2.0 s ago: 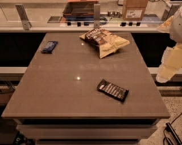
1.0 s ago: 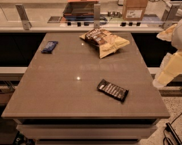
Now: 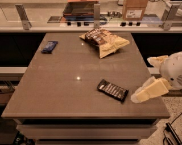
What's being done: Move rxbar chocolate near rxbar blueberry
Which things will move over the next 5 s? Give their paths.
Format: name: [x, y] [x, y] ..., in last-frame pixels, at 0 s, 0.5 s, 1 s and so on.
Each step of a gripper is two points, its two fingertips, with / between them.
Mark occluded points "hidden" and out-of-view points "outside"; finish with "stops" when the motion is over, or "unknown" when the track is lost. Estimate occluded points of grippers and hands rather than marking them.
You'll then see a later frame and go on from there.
black chocolate rxbar: [113, 90] [113, 90] [113, 90] [113, 90] [113, 90] [113, 90] [113, 90] [112, 91] [112, 91] [111, 91] [108, 87]
robot gripper: [133, 99]/[148, 59] [122, 100]/[142, 63] [120, 101]/[141, 65] [116, 103]/[137, 69] [110, 107]/[129, 73] [106, 108]/[125, 76] [105, 104]/[121, 78] [106, 99]/[117, 81] [106, 96]/[114, 83] [107, 95]/[112, 84] [104, 90]/[110, 80]

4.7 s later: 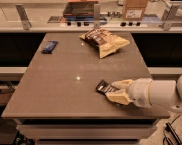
black chocolate rxbar: [111, 91] [106, 85] [102, 78] [95, 69] [86, 57] [77, 52] [71, 50] [66, 51] [62, 52] stops
robot gripper: [107, 95]/[112, 84] [102, 87]/[108, 78] [98, 80]/[105, 71] [91, 70]/[98, 62] [82, 58]/[89, 52] [74, 52]/[81, 46] [68, 50]/[75, 45] [63, 51]/[69, 46] [58, 53]/[64, 47] stops

